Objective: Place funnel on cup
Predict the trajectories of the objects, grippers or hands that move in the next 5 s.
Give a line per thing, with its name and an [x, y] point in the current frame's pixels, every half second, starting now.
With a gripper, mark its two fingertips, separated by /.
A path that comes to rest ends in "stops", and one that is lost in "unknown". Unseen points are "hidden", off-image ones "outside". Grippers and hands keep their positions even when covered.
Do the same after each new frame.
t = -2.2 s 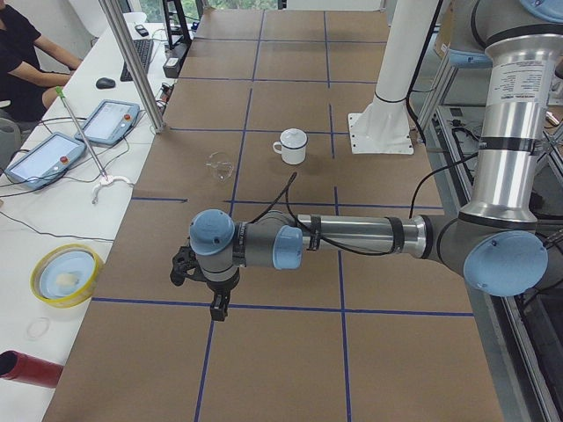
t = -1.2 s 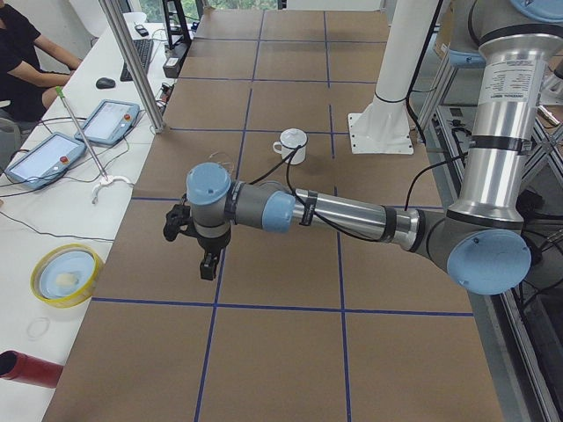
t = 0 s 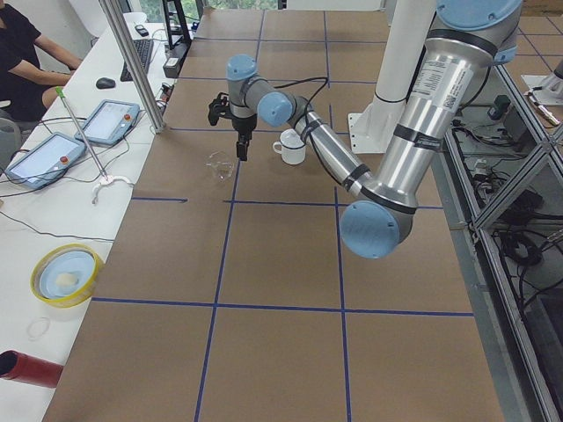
white round cup lid: [294, 138] [294, 138] [294, 138] [294, 138] [294, 138] [294, 138] [293, 140] [289, 150] [285, 161] [282, 169] [280, 177]
robot's left gripper: [245, 159]/[250, 140] [275, 135]/[275, 119] [294, 132]/[290, 117] [297, 137]/[294, 123] [296, 139]/[294, 127] [296, 138]/[294, 129] [296, 136]/[295, 131] [289, 130]/[288, 124] [289, 151]/[289, 145] [281, 177]/[281, 170] [278, 184]/[278, 177]

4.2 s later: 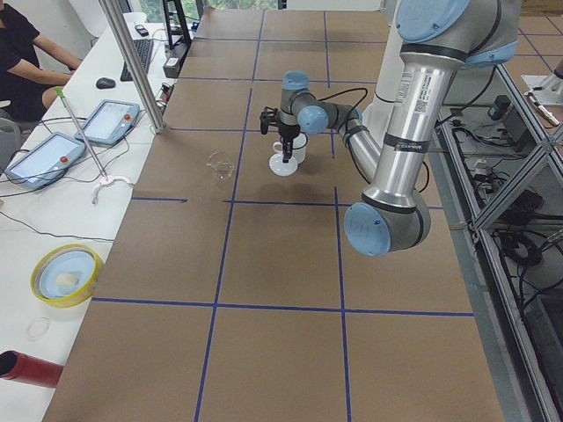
white round cup lid: [283, 164] [281, 172] [279, 179] stops
clear glass funnel: [220, 165] [220, 165] [220, 165] [220, 165] [220, 165] [220, 165] [220, 165] [218, 164] [216, 158] [219, 139] [250, 126]
robot's left gripper: [286, 161]/[286, 155] [279, 181]/[279, 174] [278, 185]/[278, 176] [269, 176]/[269, 159] [253, 161]/[247, 144] [235, 164]/[222, 148] [217, 165]/[203, 148] [213, 163]/[202, 149] [208, 150]/[207, 149] [208, 126]/[207, 125] [232, 101]/[231, 101]

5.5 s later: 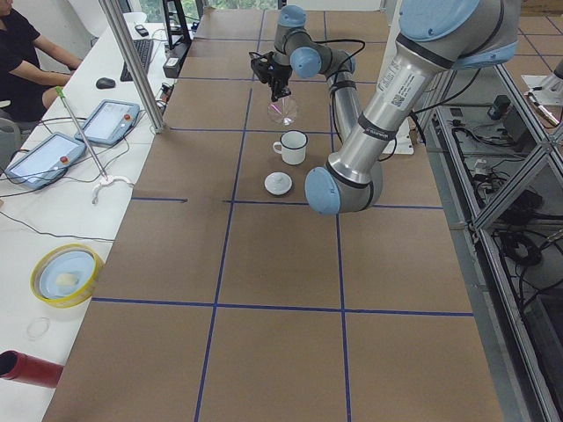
clear glass funnel: [283, 111] [290, 121] [292, 127] [294, 132] [294, 134] stops
robot's left gripper: [275, 102]/[275, 101] [283, 112]/[283, 111] [283, 121]/[283, 121] [289, 124]/[288, 123] [295, 131]/[287, 120] [290, 118]/[284, 104] [263, 120]/[263, 104] [234, 150]/[239, 133] [217, 212]/[227, 191] [233, 286]/[243, 257] [247, 305]/[254, 274]

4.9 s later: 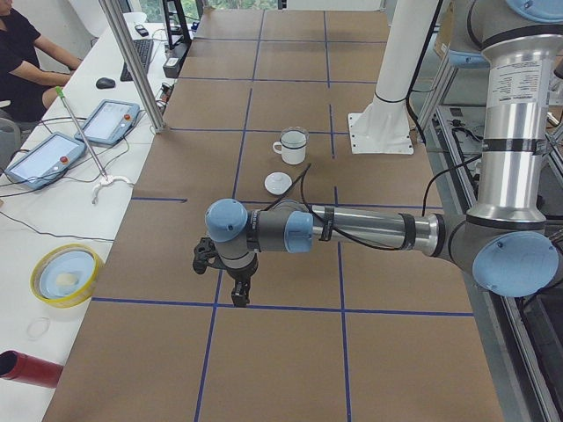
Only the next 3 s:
robot's left gripper: [246, 301]/[253, 271] [251, 312]/[257, 281] [247, 314]/[254, 281] stops

